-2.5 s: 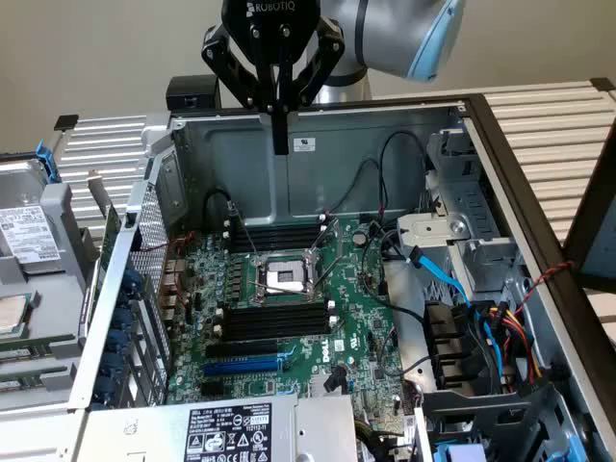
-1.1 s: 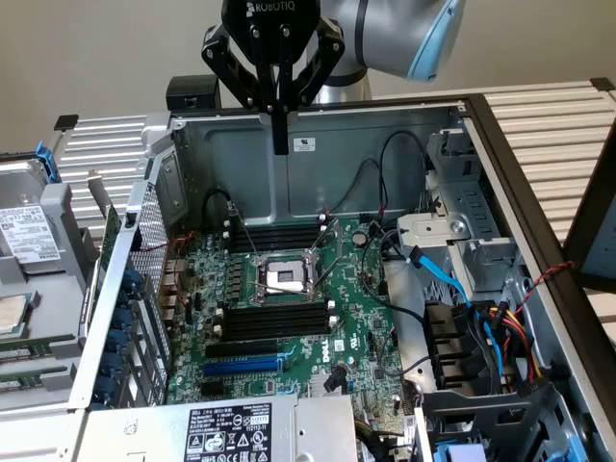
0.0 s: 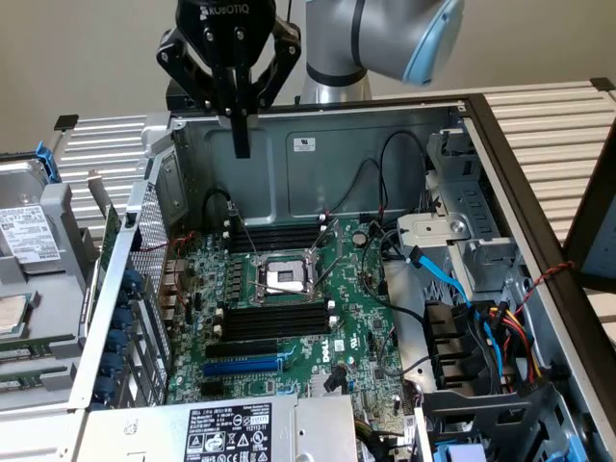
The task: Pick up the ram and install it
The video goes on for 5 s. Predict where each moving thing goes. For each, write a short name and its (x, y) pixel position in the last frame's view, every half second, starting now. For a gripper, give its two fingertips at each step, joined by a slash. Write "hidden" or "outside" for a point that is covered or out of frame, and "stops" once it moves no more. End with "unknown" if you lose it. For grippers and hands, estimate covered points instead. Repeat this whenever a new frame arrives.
black Robotiq gripper: (240, 158)/(246, 158) (224, 159)/(231, 159) (208, 160)/(216, 160) (192, 162)/(200, 162) (174, 163)/(181, 163) (155, 165)/(162, 165) (134, 166)/(141, 166) (112, 167)/(119, 167) (90, 170)/(98, 170) (69, 174)/(77, 174) (47, 178)/(55, 178)

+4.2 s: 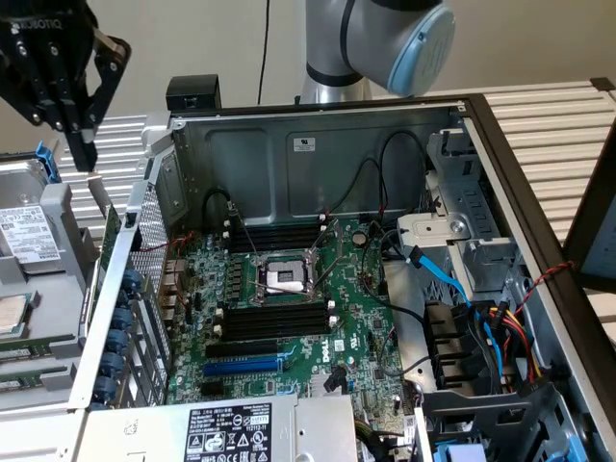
black Robotiq gripper: (82, 171)/(90, 171) (60, 176)/(68, 176) (41, 180)/(48, 180) (25, 184)/(29, 183) (9, 188)/(11, 187) (0, 191)/(0, 190) outside outside outside outside outside

